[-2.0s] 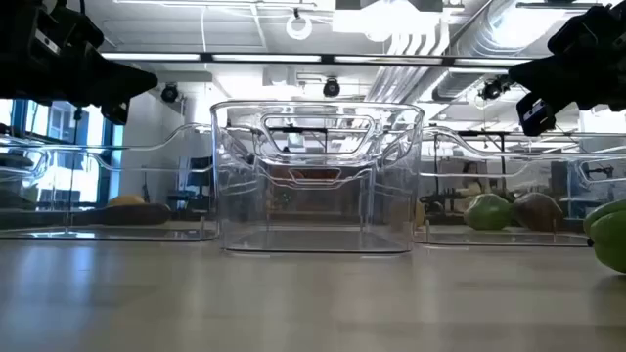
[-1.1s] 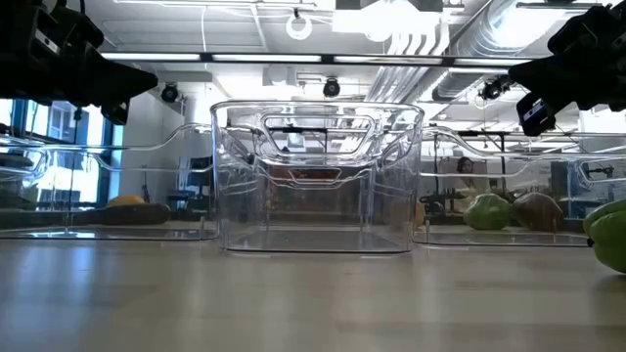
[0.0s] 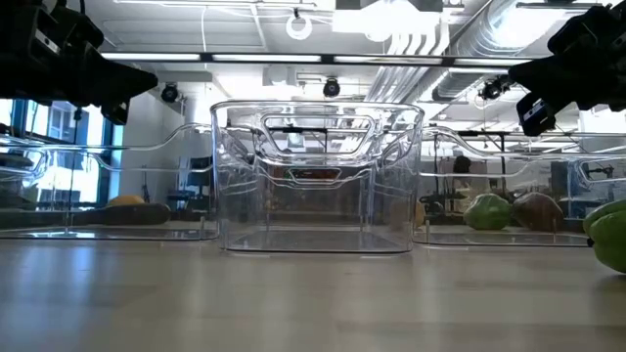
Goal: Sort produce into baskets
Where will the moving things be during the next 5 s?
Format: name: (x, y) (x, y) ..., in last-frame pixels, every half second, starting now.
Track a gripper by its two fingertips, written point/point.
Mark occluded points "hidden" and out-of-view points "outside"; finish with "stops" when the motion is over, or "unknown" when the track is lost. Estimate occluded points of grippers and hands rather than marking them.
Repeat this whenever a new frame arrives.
green chayote: (488, 212) (488, 212) (488, 212) (488, 212) (488, 212) (488, 212) (488, 212) (488, 212) (483, 206) (478, 139) (473, 72)
robot's right gripper: (510, 76)/(510, 76) (510, 76)/(510, 76) (510, 76)/(510, 76) (485, 84)/(485, 84) (492, 54)/(492, 54) (448, 88)/(462, 97) (457, 173)/(491, 174) (469, 206)/(505, 202) (469, 228)/(504, 221) (461, 204)/(488, 199) (433, 70)/(446, 97)

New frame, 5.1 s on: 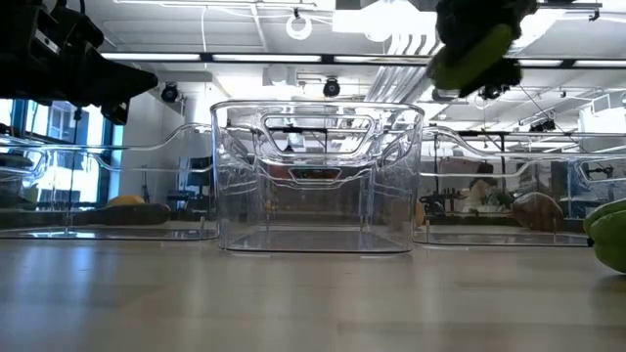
green chayote: (471, 59) (508, 57) (514, 108) (526, 208) stops
green chayote: (619, 236) (619, 236) (619, 236) (619, 236) (619, 236) (619, 236) (619, 236) (619, 236) (619, 236) (616, 203) (596, 133)
robot's left gripper: (156, 81)/(156, 81) (156, 81)/(156, 81) (156, 81)/(156, 81) (154, 37)/(154, 37) outside outside outside outside outside outside outside
robot's right gripper: (452, 70)/(464, 97) (481, 78)/(497, 104) (494, 85)/(514, 111) (446, 57)/(473, 102) outside/(387, 51) outside outside outside outside outside outside/(620, 84)

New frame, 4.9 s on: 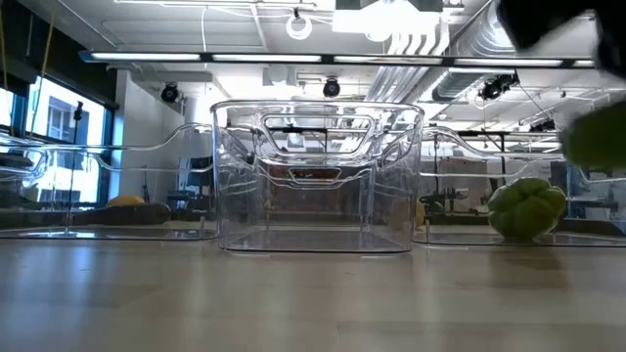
green chayote: (526, 209) (526, 209) (526, 209) (543, 210) (573, 211) stops
green chayote: (608, 138) (548, 113) (496, 91) (474, 199) (493, 211) stops
yellow lemon: hidden hidden hidden hidden hidden hidden hidden hidden hidden (585, 2) (433, 30)
robot's right gripper: outside (502, 94)/(520, 94) (478, 110)/(502, 112) (451, 111)/(485, 115) (463, 20)/(497, 59) outside outside outside outside outside outside/(374, 38)

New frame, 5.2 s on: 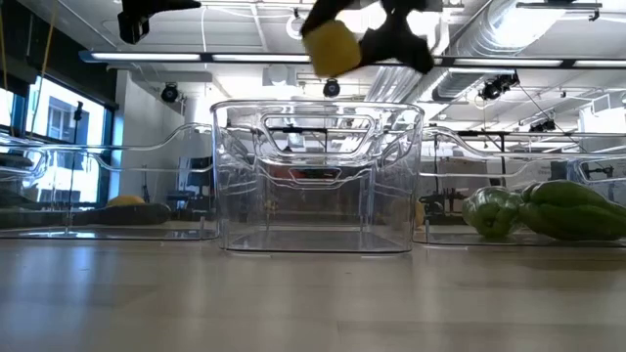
yellow lemon: (332, 49) (325, 87) (305, 209) (288, 215) (288, 215) (288, 215) (288, 215) (288, 215) (288, 215) (285, 213) (278, 213)
yellow lemon: hidden hidden hidden hidden hidden hidden hidden hidden (329, 45) (324, 147) (333, 211)
robot's right gripper: (306, 42)/(330, 74) (304, 83)/(328, 107) (281, 32)/(315, 91) (586, 10)/(580, 88) outside outside outside outside (311, 40)/(338, 70) (309, 91)/(337, 113) (298, 49)/(339, 90)

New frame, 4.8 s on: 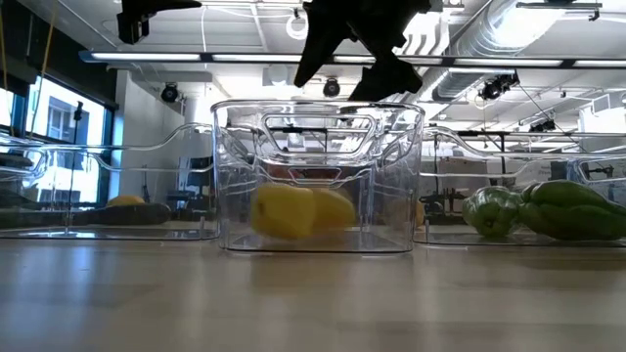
yellow lemon: (327, 209) (340, 212) (338, 213) (338, 213) (339, 213) (339, 213) (339, 213) (339, 213) (339, 213) (339, 213) hidden
yellow lemon: hidden hidden hidden hidden hidden hidden hidden hidden (283, 20) (306, 69) (344, 213)
robot's left gripper: (201, 2)/outside outside outside outside outside outside outside outside (282, 30)/outside (315, 92)/(332, 67) (305, 75)/(324, 29)
robot's right gripper: (301, 86)/(341, 118) outside/(371, 39) (440, 19)/(475, 40) (443, 21)/(472, 39) (443, 21)/(472, 39) (442, 21)/(471, 39) (441, 20)/(469, 38) (441, 20)/(469, 38) (434, 17)/(463, 35) (434, 17)/(463, 35) (427, 13)/(461, 33)

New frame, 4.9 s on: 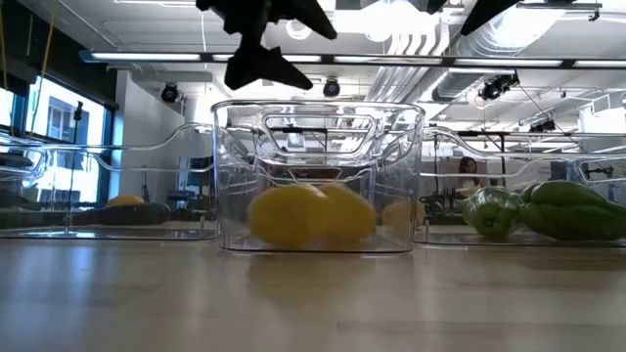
small orange: (409, 214) (409, 214) (409, 214) (409, 214) (409, 214) (409, 214) (409, 214) (411, 214) (398, 193) (360, 139) (323, 85)
robot's left gripper: (309, 82)/(330, 37) (232, 32)/(243, 5) (218, 78)/(237, 68) (209, 105)/(230, 97) (211, 108)/(227, 102) (216, 108)/(233, 98) (217, 107)/(235, 96) (220, 106)/(238, 94) (220, 106)/(237, 94) (224, 93)/(235, 77) (227, 81)/(238, 63)
robot's right gripper: (430, 15)/(463, 34) outside/(433, 24) (385, 119)/(428, 124) (414, 166)/(439, 163) (386, 172)/(423, 181) (396, 191)/(429, 194) (387, 196)/(418, 203) (389, 214)/(424, 221) (401, 218)/(424, 221) (404, 144)/(421, 152) (316, 75)/(328, 106)

